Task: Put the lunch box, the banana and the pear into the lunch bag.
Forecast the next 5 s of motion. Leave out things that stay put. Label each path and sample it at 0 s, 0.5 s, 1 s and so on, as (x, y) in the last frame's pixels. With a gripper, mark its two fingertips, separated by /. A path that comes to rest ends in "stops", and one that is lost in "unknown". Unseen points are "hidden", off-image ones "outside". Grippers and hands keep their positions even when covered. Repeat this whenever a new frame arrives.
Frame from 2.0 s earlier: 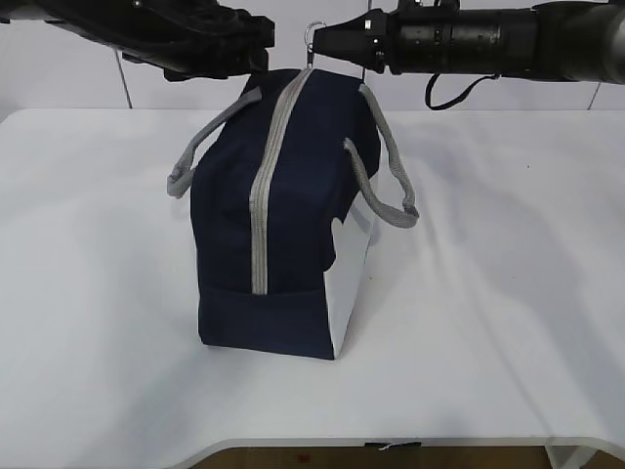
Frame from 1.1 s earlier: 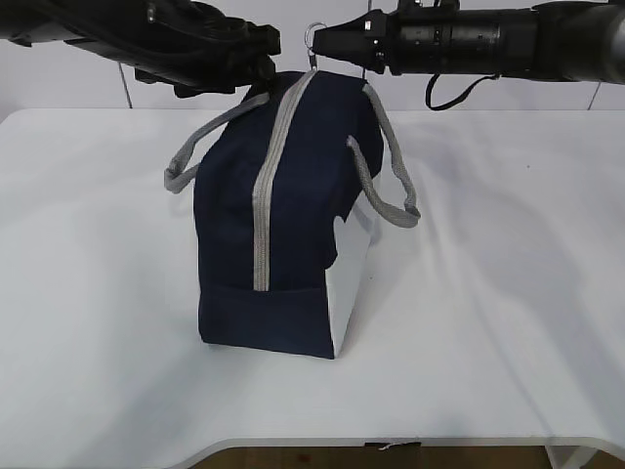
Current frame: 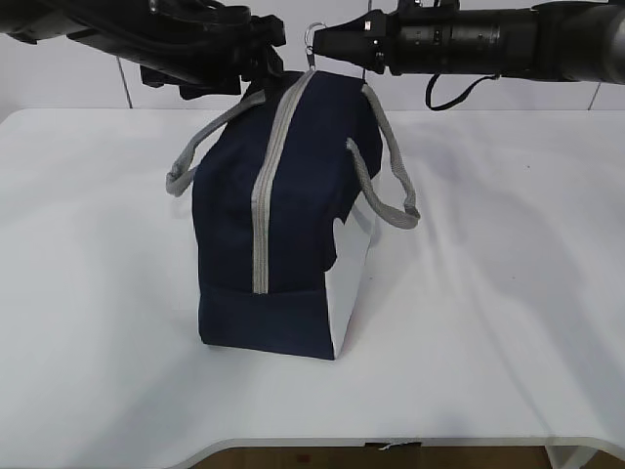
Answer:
navy lunch bag: (285, 209) (284, 211) (284, 205) (283, 200) (289, 188) (294, 177) (300, 169) (307, 165) (309, 166) (306, 172) (304, 177)
robot's left gripper: (244, 82)/(279, 70) (259, 85)/(273, 79) (266, 86)/(268, 86) (261, 69)/(262, 69) (261, 65)/(263, 65) (272, 39)/(274, 38) (281, 19)/(283, 19) (290, 15)/(292, 15) (292, 22)/(294, 22) (287, 55)/(288, 54) (281, 61)/(283, 61)
robot's right gripper: (326, 44)/(326, 44) (326, 44)/(326, 44) (326, 45)/(326, 45) (327, 33)/(328, 33) (325, 22)/(326, 23) (325, 1)/(326, 1) outside outside outside (341, 13)/(342, 13) (340, 19)/(341, 19)

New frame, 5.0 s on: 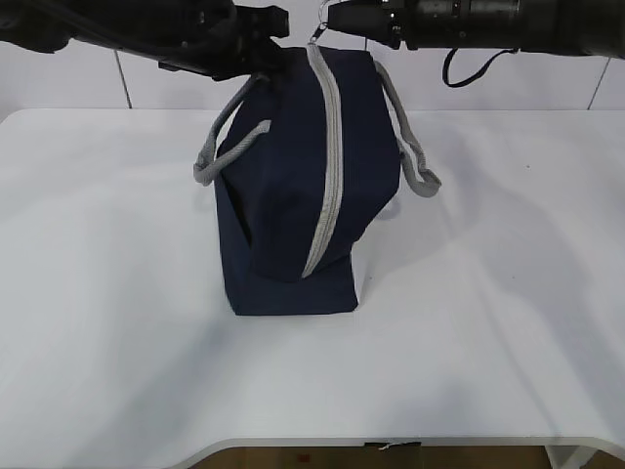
navy lunch bag: (304, 177) (307, 177) (315, 174) (319, 173) (323, 173) (325, 174) (326, 177) (327, 178) (328, 179) (325, 178) (320, 178)
robot's left gripper: (281, 61)/(282, 60) (284, 66)/(285, 66) (306, 56)/(307, 56) (310, 59)/(311, 59) (318, 51)/(319, 51) (322, 52)/(323, 52) (323, 53)/(324, 53) (326, 48)/(327, 48) (326, 47)/(327, 47) (324, 45)/(325, 45) (319, 45)/(320, 44)
robot's right gripper: (341, 19)/(341, 19) (344, 11)/(344, 11) (343, 3)/(343, 3) (344, 6)/(344, 6) (343, 12)/(344, 12) (342, 29)/(342, 29) (343, 51)/(343, 51) (348, 69)/(348, 69) (350, 83)/(350, 83) (348, 79)/(354, 80) (345, 29)/(364, 32)

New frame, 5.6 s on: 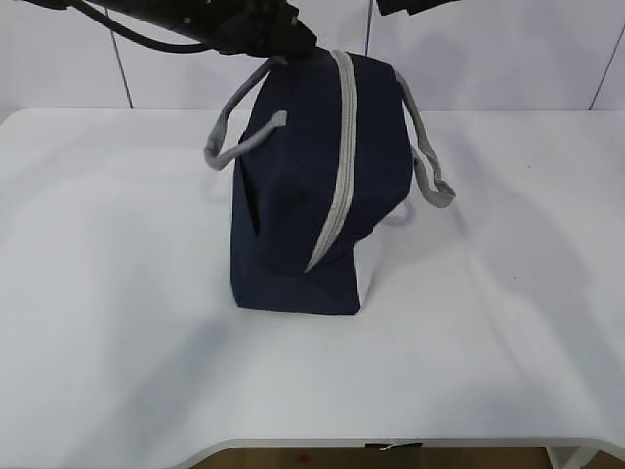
robot's left gripper: (292, 43)/(312, 43) (273, 26)/(306, 28) (176, 52)/(212, 58) (91, 32)/(135, 32) outside outside stops
robot's right gripper: (392, 6)/(416, 6) outside outside (573, 80)/(621, 85) outside outside stops

